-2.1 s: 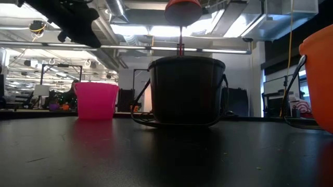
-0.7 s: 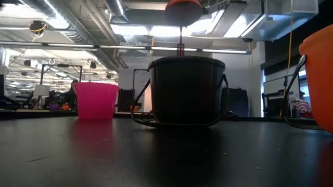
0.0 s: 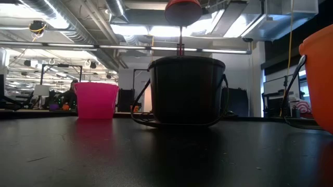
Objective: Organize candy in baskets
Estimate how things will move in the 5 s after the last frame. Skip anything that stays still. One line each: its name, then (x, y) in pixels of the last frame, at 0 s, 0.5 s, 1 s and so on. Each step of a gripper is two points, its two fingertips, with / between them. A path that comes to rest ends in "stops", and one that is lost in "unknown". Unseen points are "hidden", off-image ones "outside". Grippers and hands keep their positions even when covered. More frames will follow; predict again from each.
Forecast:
red wrapped candy: hidden hidden hidden hidden hidden hidden hidden (163, 9) (167, 34) hidden hidden
left gripper: outside outside outside outside outside outside outside (165, 1)/(170, 0) (169, 26)/(172, 23) (132, 36)/(138, 33) outside

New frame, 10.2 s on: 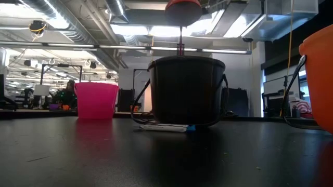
white and blue snack bar: (166, 128) (166, 128) (166, 128) (166, 128) (166, 128) (138, 133) (111, 139) (83, 144) (78, 144) (73, 144) (68, 144)
left gripper: outside (157, 92)/(162, 90) (170, 116)/(175, 113) (157, 122)/(164, 119) (145, 127)/(153, 124) (120, 104)/(142, 103) (94, 81)/(131, 81) (69, 57)/(119, 60) (59, 90)/(110, 88) (49, 124)/(100, 117) (40, 157)/(91, 145)

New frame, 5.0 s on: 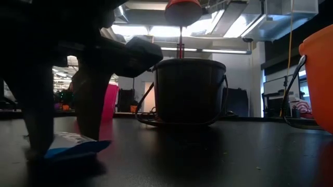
white and blue snack bar: (68, 144) (95, 138) (101, 137) (101, 137) (101, 137) (102, 132) (123, 101) (147, 20) hidden (145, 3) (110, 97)
left gripper: (40, 157)/(91, 145) (125, 52)/(137, 48) (114, 39)/(131, 37) (75, 89)/(106, 86) (58, 134)/(89, 125) (64, 142)/(78, 135) (95, 110)/(100, 105) (123, 32)/(127, 29) outside outside outside

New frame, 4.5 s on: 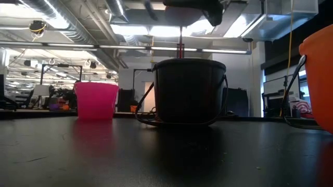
white and blue snack bar: (145, 3) (110, 97) (109, 125) (109, 125) (109, 115) (109, 91) (109, 66) (127, 17) (135, 10) (135, 9) hidden
left gripper: outside outside (116, 47)/(108, 22) (105, 100)/(110, 80) (101, 117)/(112, 102) (107, 79)/(116, 70) (112, 42)/(119, 37) outside outside outside outside
right gripper: (163, 3)/(166, 0) (162, 2)/(165, 0) (160, 5)/(163, 0) outside outside outside (168, 2)/(172, 0) (143, 13)/(150, 0) (128, 17)/(121, 2) (126, 9)/(122, 2) outside

